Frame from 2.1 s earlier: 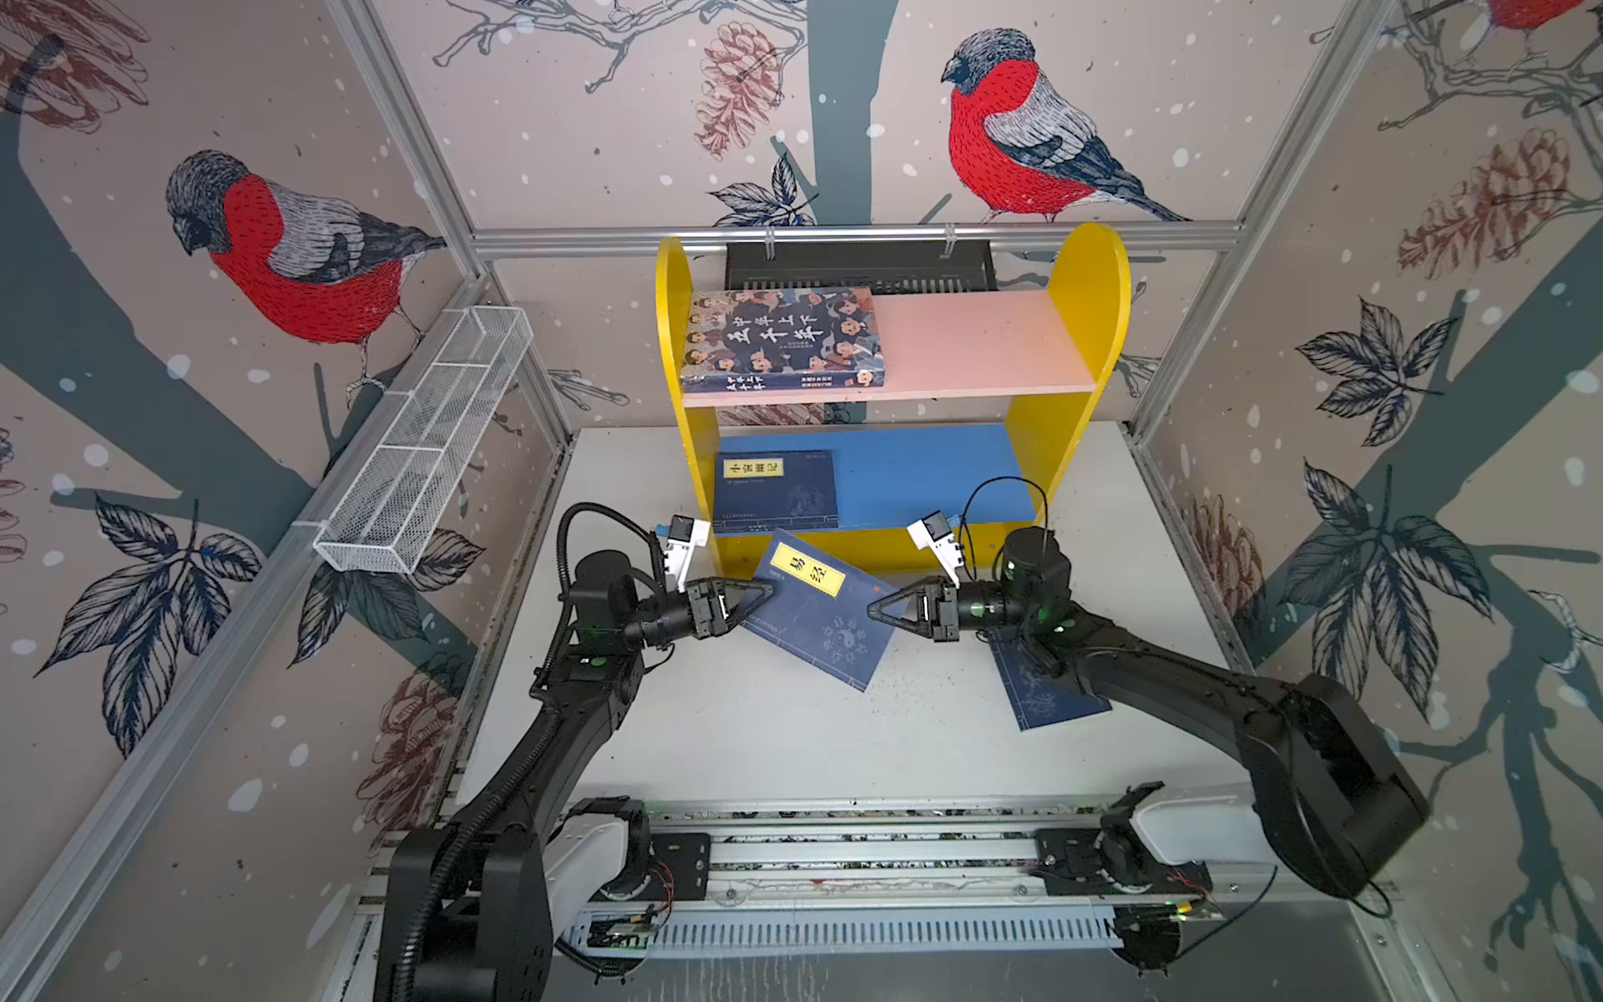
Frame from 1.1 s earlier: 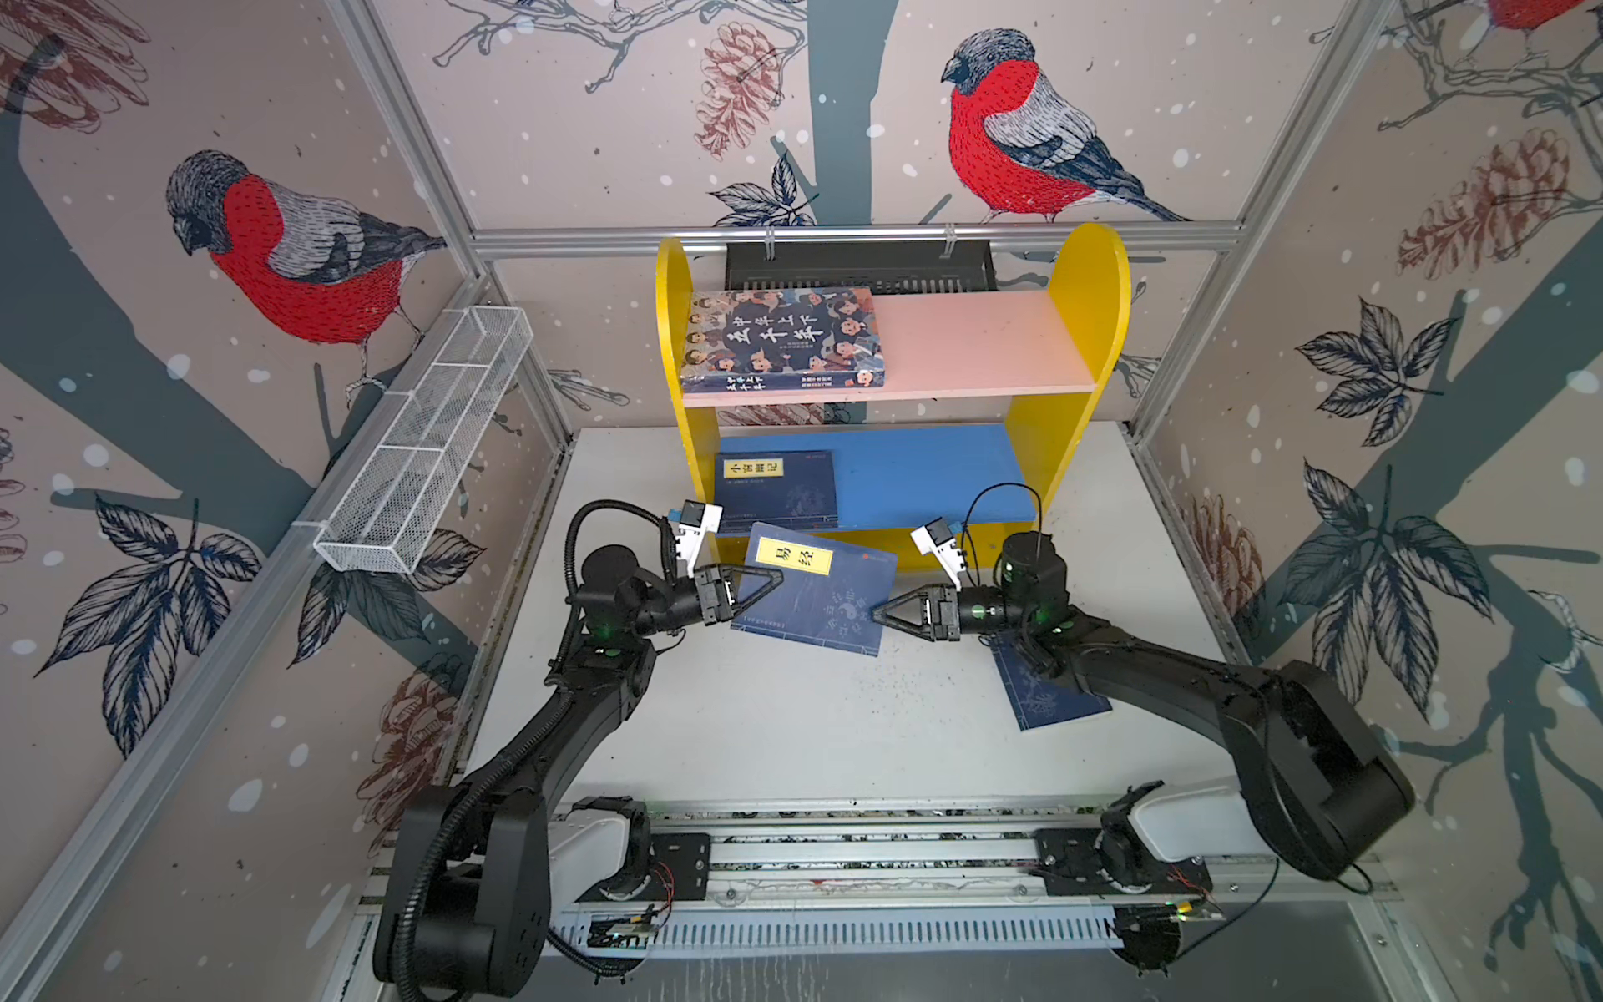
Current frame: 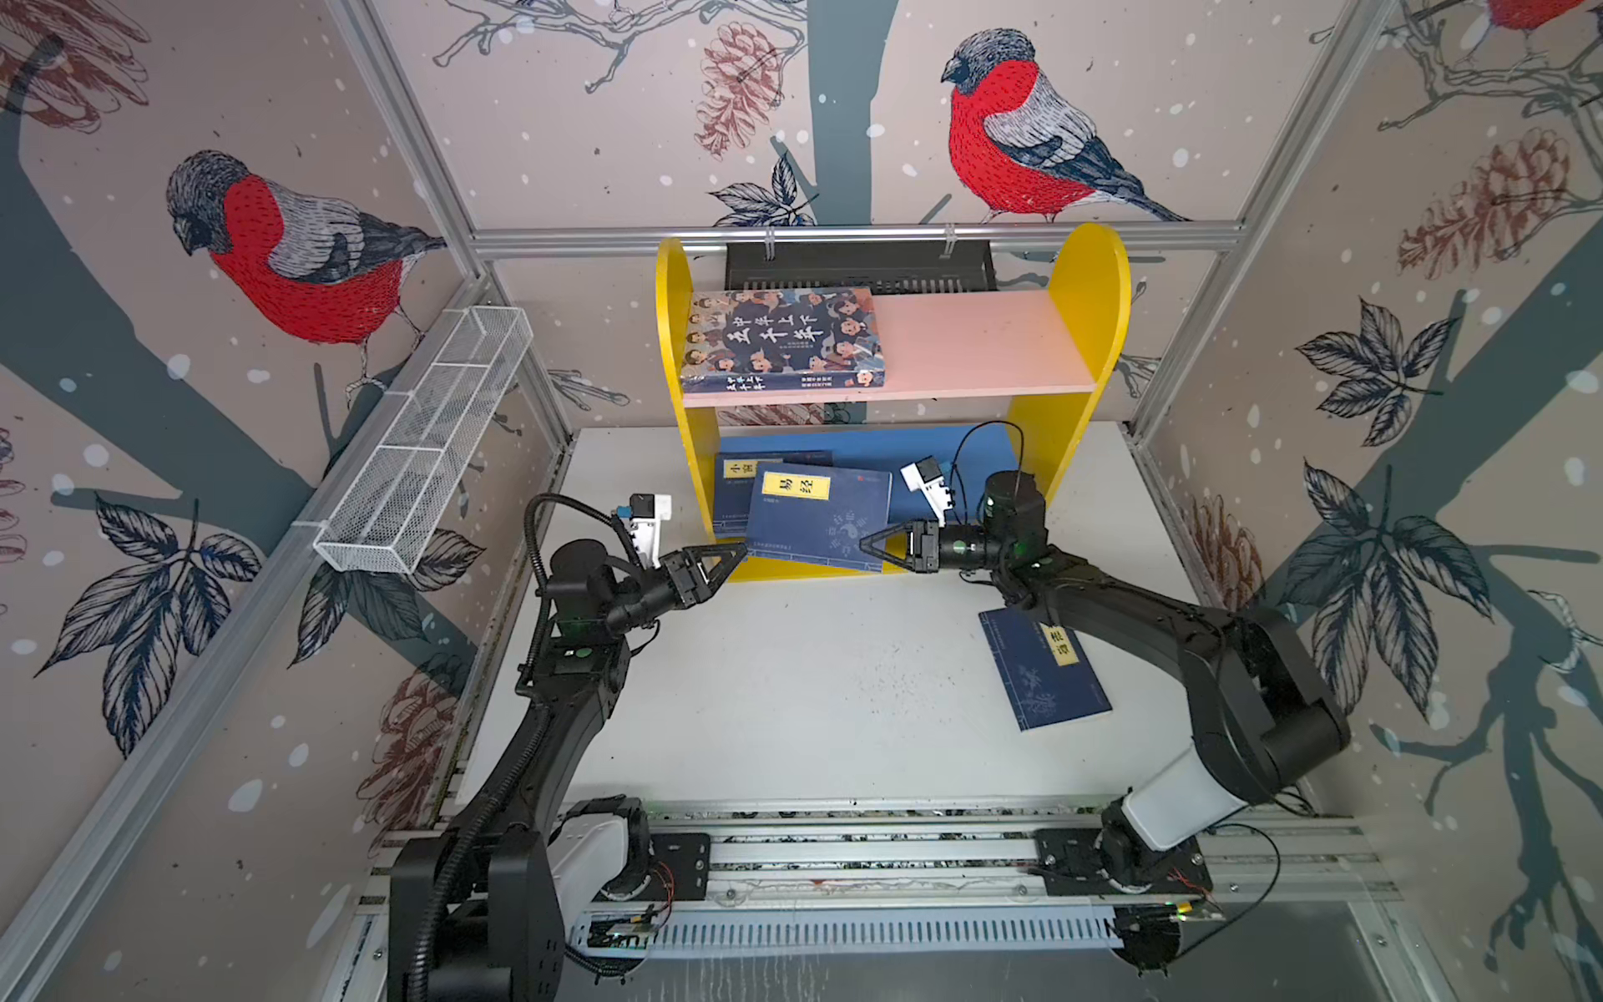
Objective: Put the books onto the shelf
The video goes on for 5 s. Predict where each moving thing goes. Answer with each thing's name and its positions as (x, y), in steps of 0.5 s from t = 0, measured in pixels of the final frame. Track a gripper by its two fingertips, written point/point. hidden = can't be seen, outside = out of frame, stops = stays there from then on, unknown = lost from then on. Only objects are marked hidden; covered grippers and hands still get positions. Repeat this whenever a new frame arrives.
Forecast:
blue book with two-character yellow label: (819, 514) (803, 492) (786, 484) stops
robot's right gripper: (861, 545)/(862, 545) (842, 516)/(843, 517) (825, 498)/(827, 499) (820, 497)/(821, 498) (819, 497)/(820, 498) (818, 489)/(829, 494) stops

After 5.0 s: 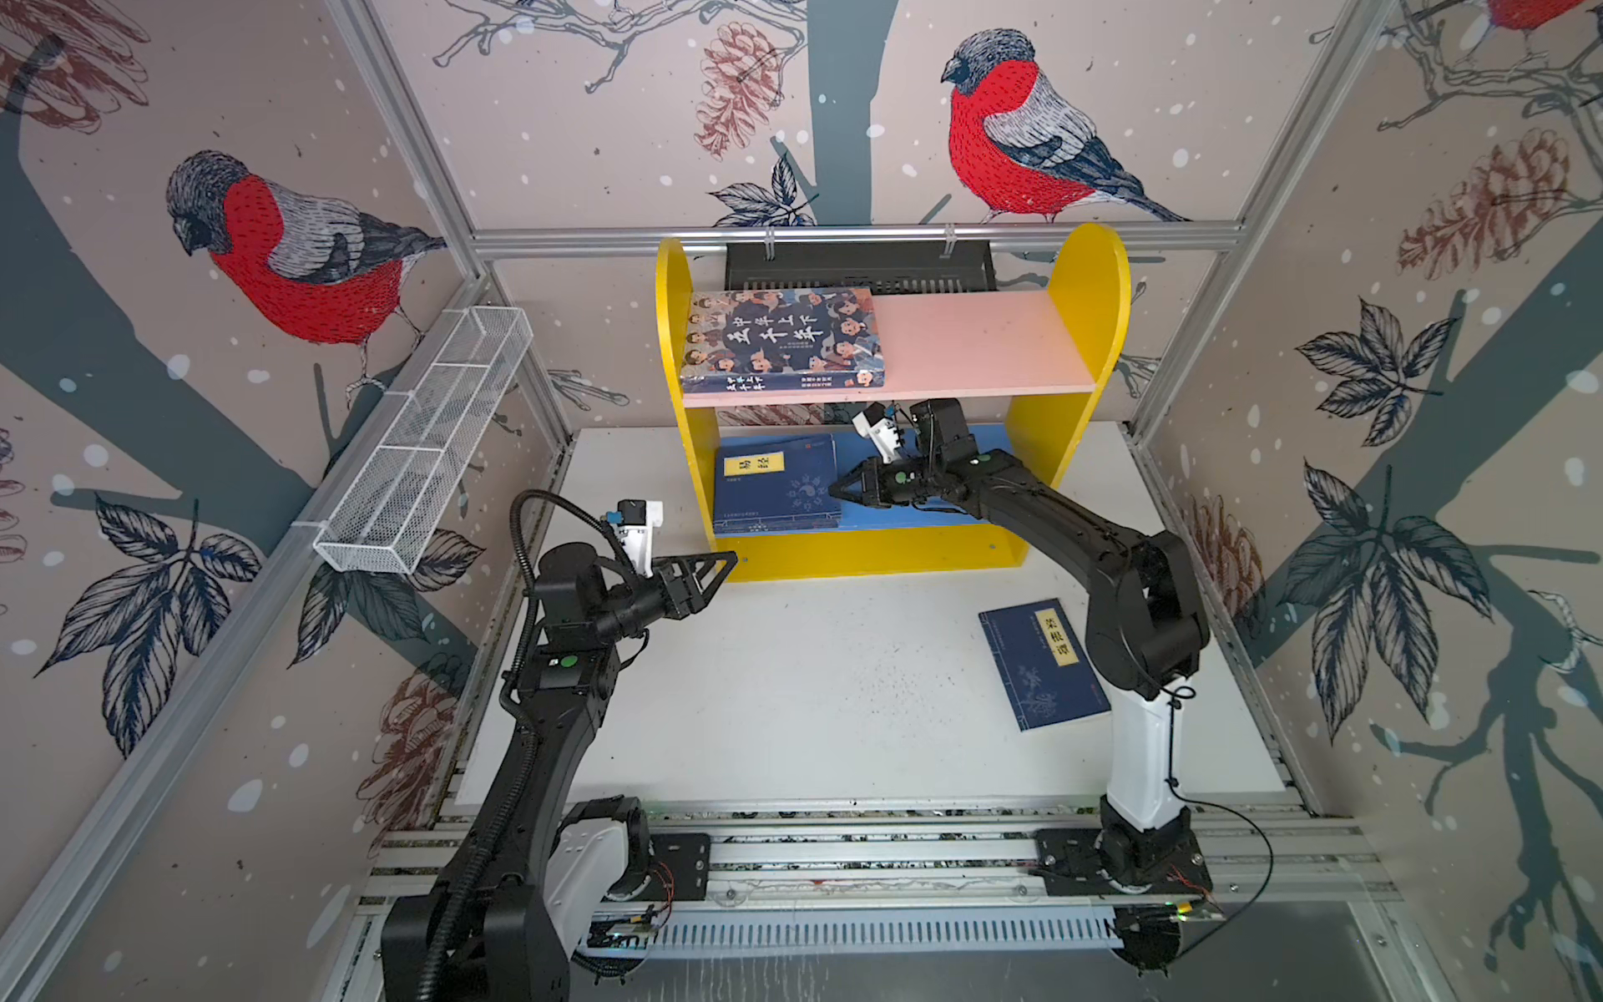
robot's left gripper: (715, 557)/(734, 556) (711, 556)/(732, 556) (711, 555)/(731, 555) (709, 555)/(730, 555) (709, 558)/(729, 558) (709, 560)/(730, 560) (699, 557)/(723, 557) (680, 548)/(709, 544) (705, 581)/(726, 572) (712, 597)/(730, 584) (717, 603)/(734, 592)
robot's right gripper: (830, 491)/(833, 491) (827, 493)/(829, 494) (827, 492)/(829, 493) (823, 486)/(841, 489) (852, 504)/(874, 506) (936, 571)/(969, 574) (1008, 555)/(1043, 573) (1050, 556)/(1081, 583) (1065, 583)/(1098, 614) (1057, 605)/(1093, 637) (1065, 609)/(1099, 641)

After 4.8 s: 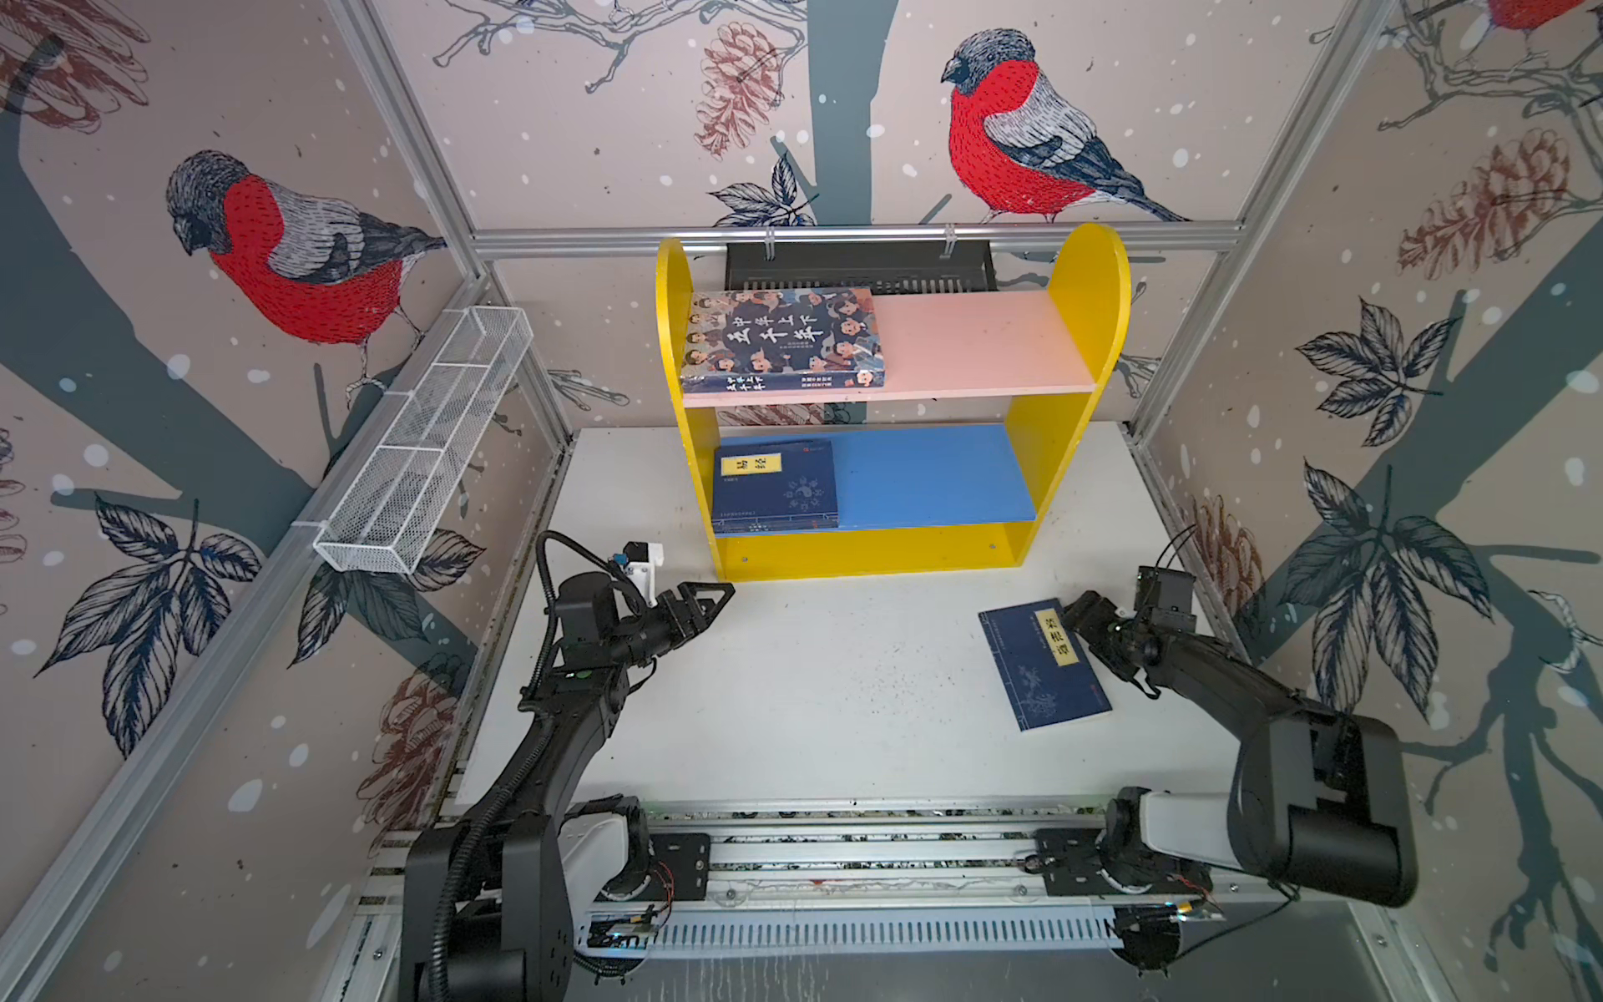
blue book with three-character yellow label: (1045, 661) (1045, 661) (1032, 663) (947, 679) (917, 696) (915, 697) (880, 699) (853, 691) (857, 674) stops
robot's left gripper: (715, 601)/(732, 588) (716, 605)/(734, 592) (715, 601)/(733, 585) (729, 617)/(746, 601) (739, 636)/(757, 621) (766, 655)/(786, 641) (792, 695)/(814, 683) (810, 700)/(832, 691) (801, 678)/(827, 671) (801, 682)/(825, 676) (812, 686)/(832, 679)
robot's right gripper: (1063, 613)/(1098, 646) (1071, 609)/(1106, 641) (1042, 615)/(1077, 643) (933, 624)/(965, 643) (915, 625)/(950, 643) (929, 663)/(964, 678) (881, 684)/(915, 699) (853, 667)/(886, 684) (898, 658)/(934, 675) (882, 673)/(907, 680) (880, 679)/(894, 683)

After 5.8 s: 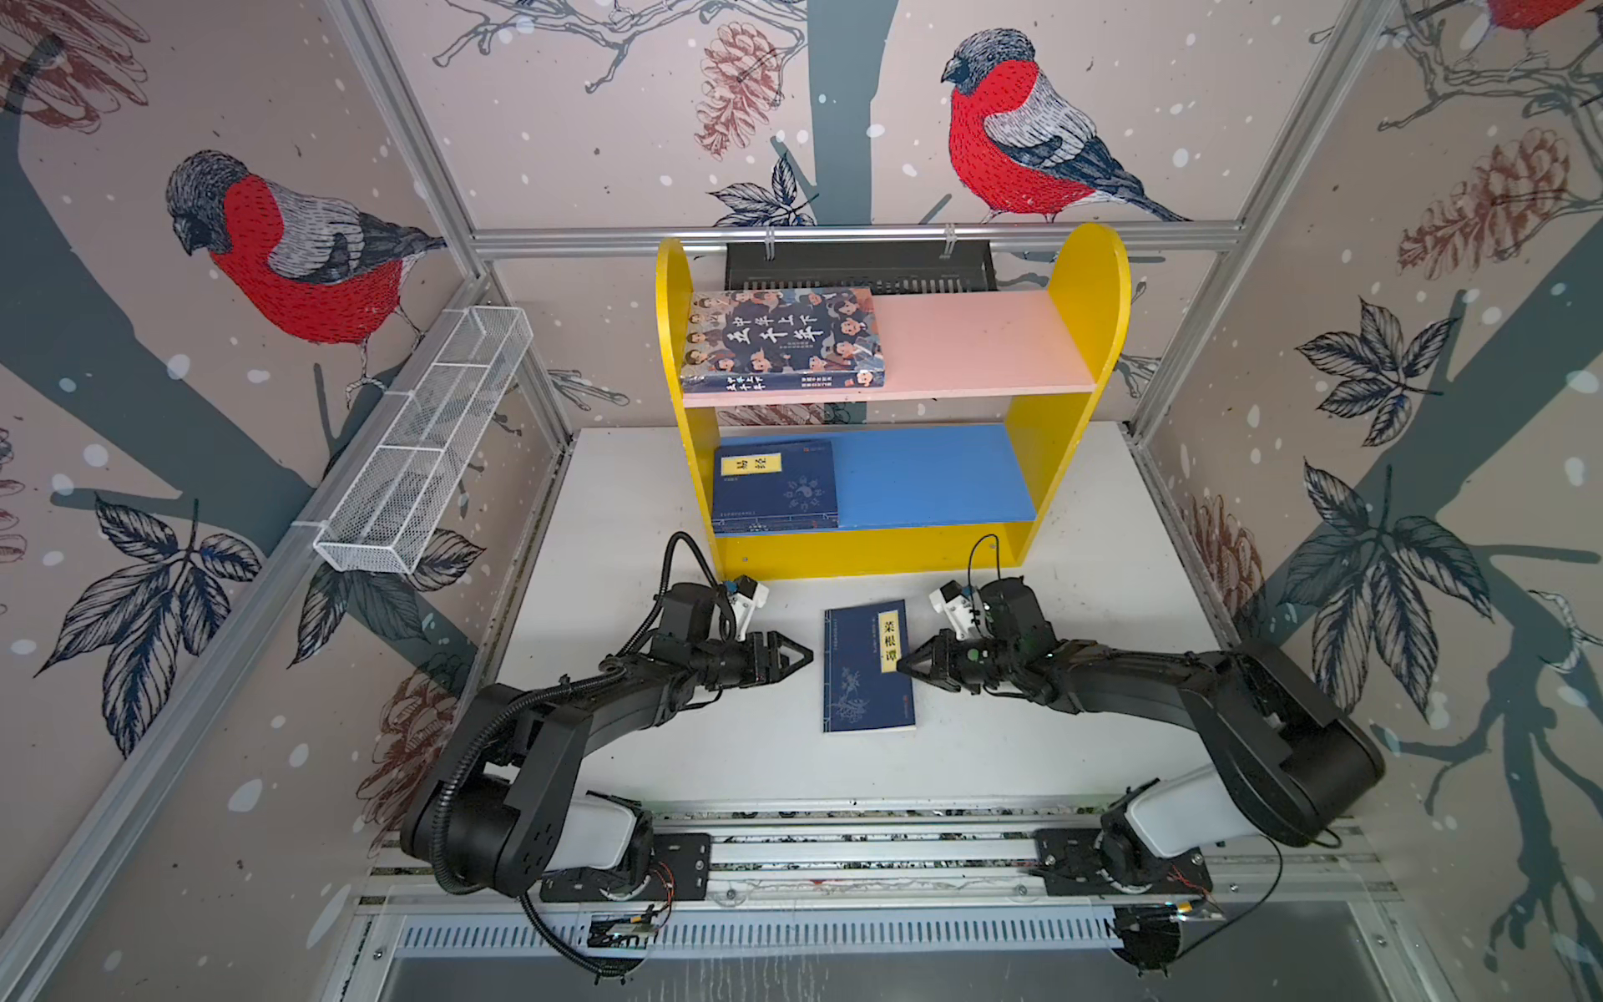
blue book with three-character yellow label: (869, 666) (852, 656) (827, 659) (817, 619) (808, 591) (799, 563) (793, 548) (805, 549) (837, 547) (838, 581) (823, 581)
robot's left gripper: (792, 662)/(813, 657) (795, 653)/(814, 647) (811, 639)/(812, 638) (796, 597)/(798, 597) (777, 541)/(779, 540) (767, 531)/(767, 530) (765, 534)/(765, 532) (762, 543)/(765, 539) (744, 566)/(762, 568) (774, 597)/(781, 603) (795, 614)/(795, 615)
robot's right gripper: (899, 667)/(901, 668) (886, 655)/(887, 656) (863, 654)/(865, 654) (903, 608)/(914, 614) (890, 615)/(895, 614) (859, 602)/(864, 603) (833, 577)/(834, 579) (838, 563)/(837, 564) (885, 556)/(886, 556) (897, 597)/(897, 595) (868, 619)/(868, 613)

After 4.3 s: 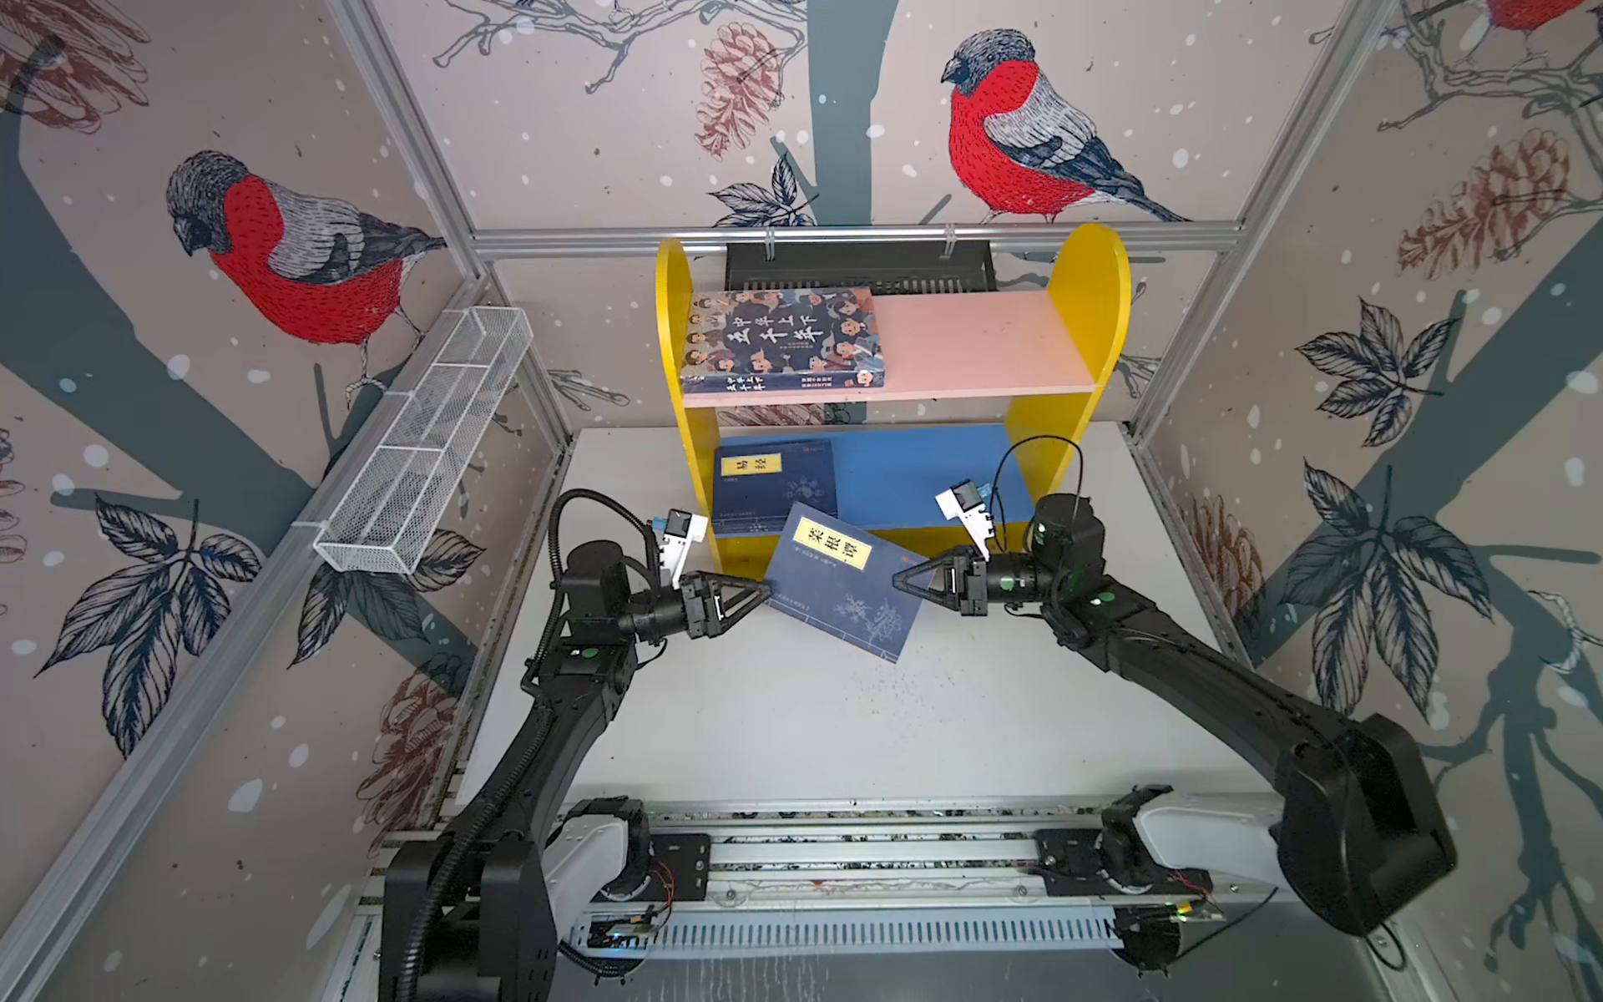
blue book with three-character yellow label: (844, 581) (829, 581) (814, 581) (801, 578) (797, 572) (808, 551) (828, 496) (812, 478) (794, 478) stops
robot's left gripper: (756, 584)/(769, 589) (793, 614)/(795, 617) (786, 585)/(787, 586) (770, 565)/(770, 565) (768, 566)/(769, 566) (758, 556)/(762, 555) (725, 542)/(745, 542) (725, 547)/(746, 548) stops
robot's right gripper: (895, 579)/(895, 578) (875, 620)/(875, 618) (884, 616)/(885, 610) (861, 623)/(861, 619) (854, 608)/(854, 605) (857, 591)/(857, 590) (871, 523)/(872, 523) (840, 499)/(841, 500) (825, 498)/(826, 500) (824, 498)/(832, 505) (837, 492)/(850, 498)

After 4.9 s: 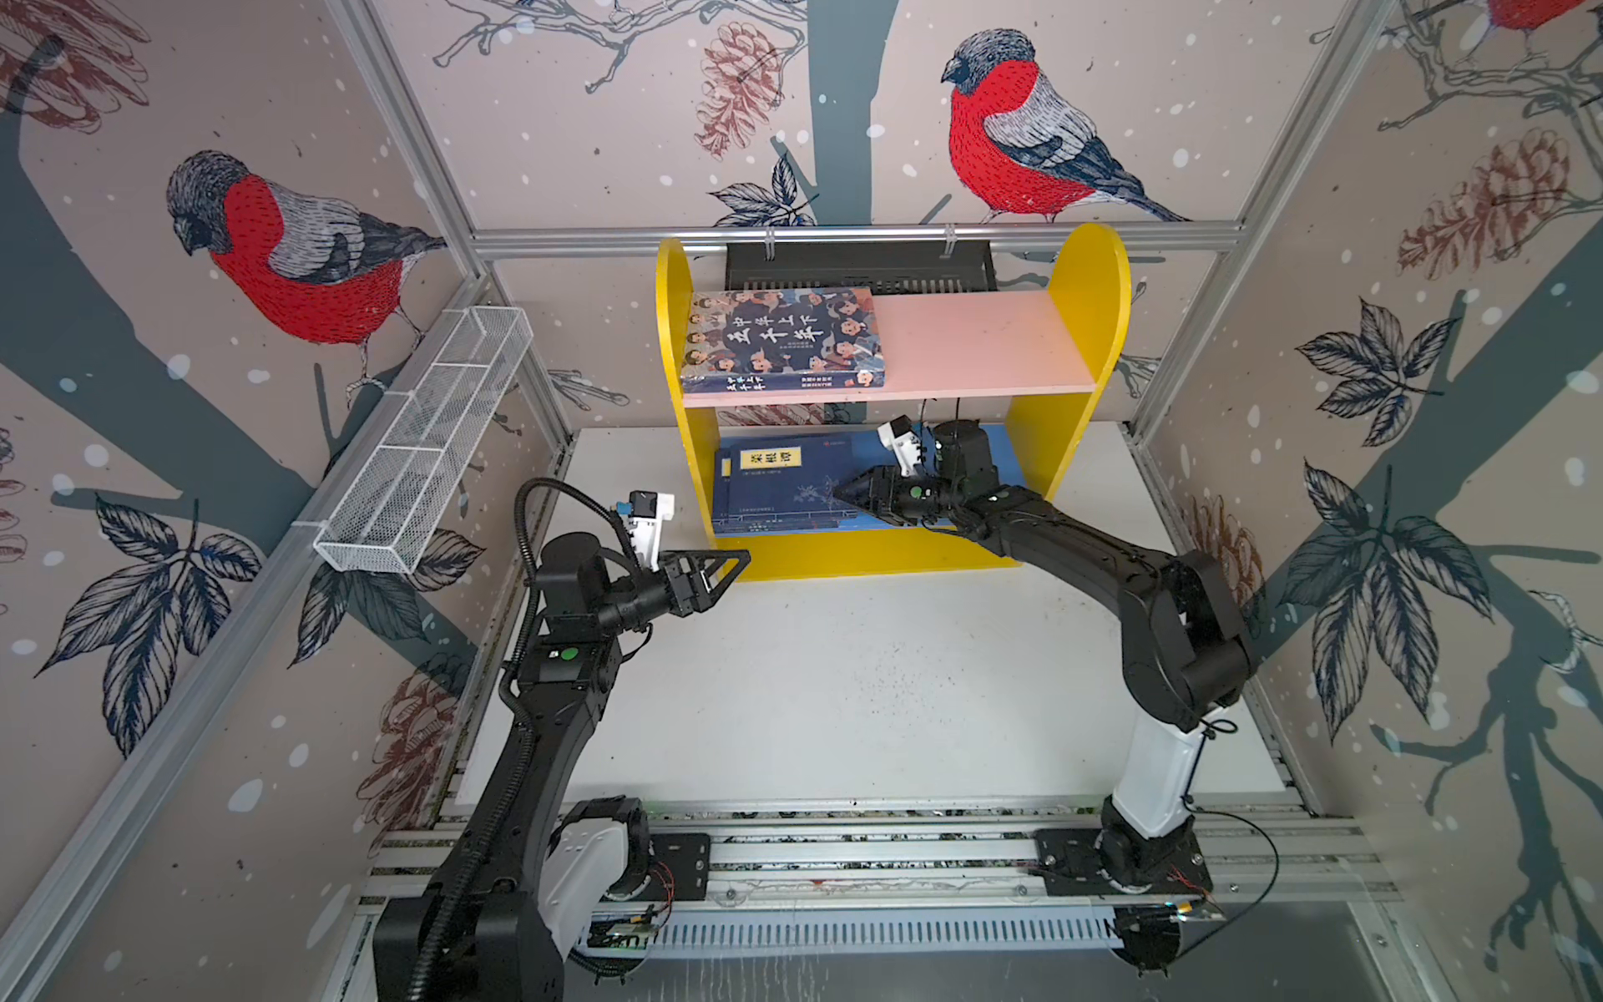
robot's left gripper: (726, 554)/(747, 555) (726, 555)/(747, 557) (707, 545)/(736, 545) (669, 543)/(708, 539) (670, 547)/(709, 543) (669, 549)/(708, 545) (667, 552)/(706, 548) (666, 556)/(705, 552) (666, 524)/(706, 524) (658, 411)/(700, 420) (644, 347)/(685, 350)
robot's right gripper: (835, 491)/(848, 499) (843, 491)/(847, 493) (836, 491)/(840, 493) (830, 492)/(834, 494) (826, 493)/(830, 495) (826, 487)/(842, 493) (848, 492)/(860, 495) (835, 524)/(842, 524) (818, 530)/(828, 528) (884, 440)/(900, 435) (890, 345)/(908, 346)

